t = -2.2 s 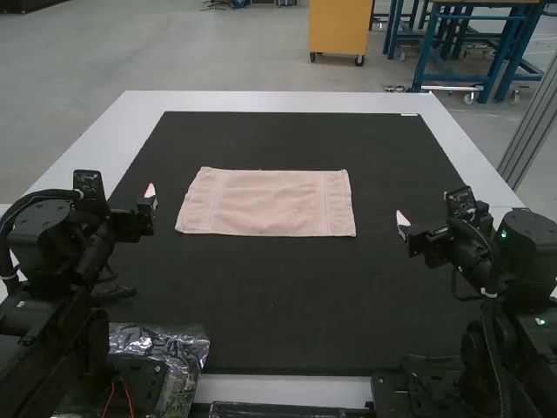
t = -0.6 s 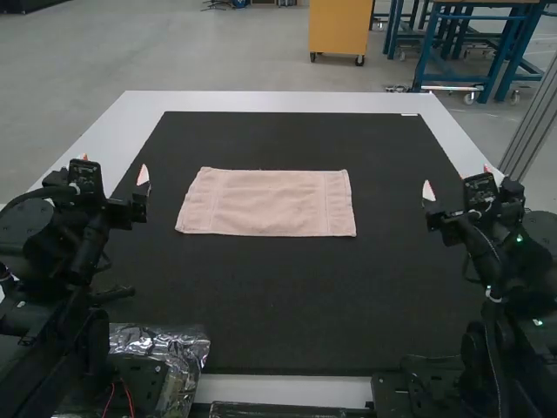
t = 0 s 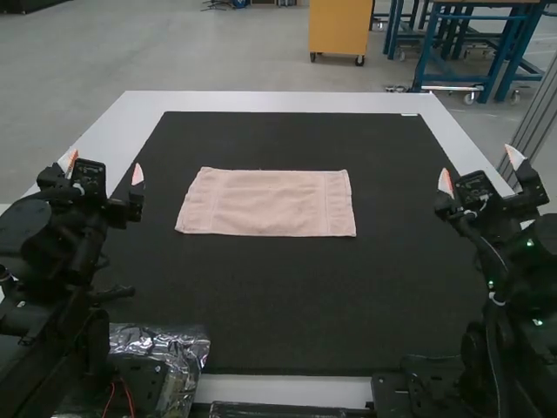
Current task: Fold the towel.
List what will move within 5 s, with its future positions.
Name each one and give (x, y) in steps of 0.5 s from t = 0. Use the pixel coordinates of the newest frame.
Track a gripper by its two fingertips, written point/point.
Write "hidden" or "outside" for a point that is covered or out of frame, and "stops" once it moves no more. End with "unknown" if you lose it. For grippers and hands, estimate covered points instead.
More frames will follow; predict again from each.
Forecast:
robot's left gripper: (76, 159)/(135, 169) (39, 103)/(109, 116) (105, 86)/(154, 87) (152, 152)/(187, 147) (165, 171)/(197, 170) (172, 176)/(202, 177) (175, 185)/(204, 186) (176, 184)/(203, 185) (196, 183)/(196, 183) (193, 163)/(193, 163) (187, 171)/(187, 171)
robot's right gripper: (447, 169)/(505, 145) (473, 105)/(549, 90) (429, 62)/(477, 61) (389, 143)/(421, 146) (344, 171)/(372, 170) (337, 181)/(364, 178) (334, 185)/(360, 181) (333, 184)/(357, 178) (340, 179)/(340, 179) (349, 157)/(349, 157) (352, 173)/(352, 173)

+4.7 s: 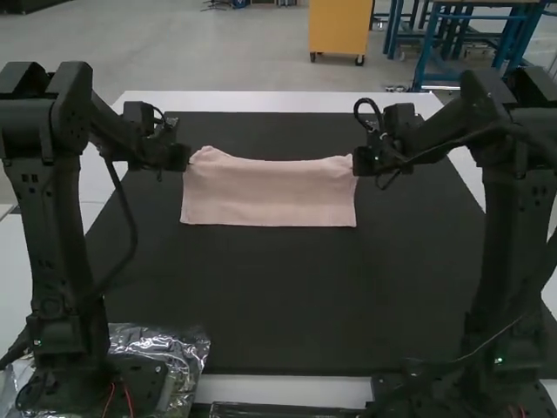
pink towel: (269, 191) (269, 199) (269, 210) (269, 210) (268, 210) (269, 210) (280, 212) (295, 208) (284, 206) (269, 206) (264, 206)
robot's left gripper: (189, 161)/(189, 161) (184, 176)/(184, 176) (173, 205)/(185, 207) (145, 201)/(179, 202) (143, 187)/(177, 186) (147, 189)/(180, 187) (147, 188)/(180, 186) (141, 177)/(175, 176) (138, 174)/(173, 174) stops
robot's right gripper: (350, 161)/(350, 161) (353, 177)/(353, 177) (351, 205)/(364, 203) (346, 201)/(373, 199) (336, 196)/(362, 193) (332, 207)/(357, 204) (350, 209)/(350, 209) (373, 181)/(373, 181) (304, 182)/(304, 182) (260, 185)/(260, 185) (231, 190)/(243, 187)

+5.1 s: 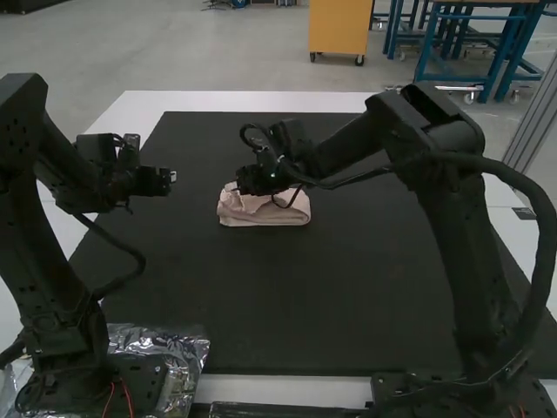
robot's left gripper: (137, 174)/(172, 175) (136, 172)/(172, 173) (124, 169)/(164, 169) (118, 165)/(159, 165) (119, 150)/(161, 151) (125, 68)/(175, 74) (76, 39)/(140, 49) outside/(66, 55) (50, 115)/(119, 120) (88, 186)/(140, 180) (93, 198)/(142, 188)
robot's right gripper: (226, 187)/(242, 183) (255, 142)/(255, 142) (256, 173)/(256, 173) (247, 199)/(247, 199) (251, 175)/(251, 175) (306, 0)/(339, 1) outside outside (482, 102)/(547, 102) (449, 184)/(501, 188) (439, 201)/(490, 201)

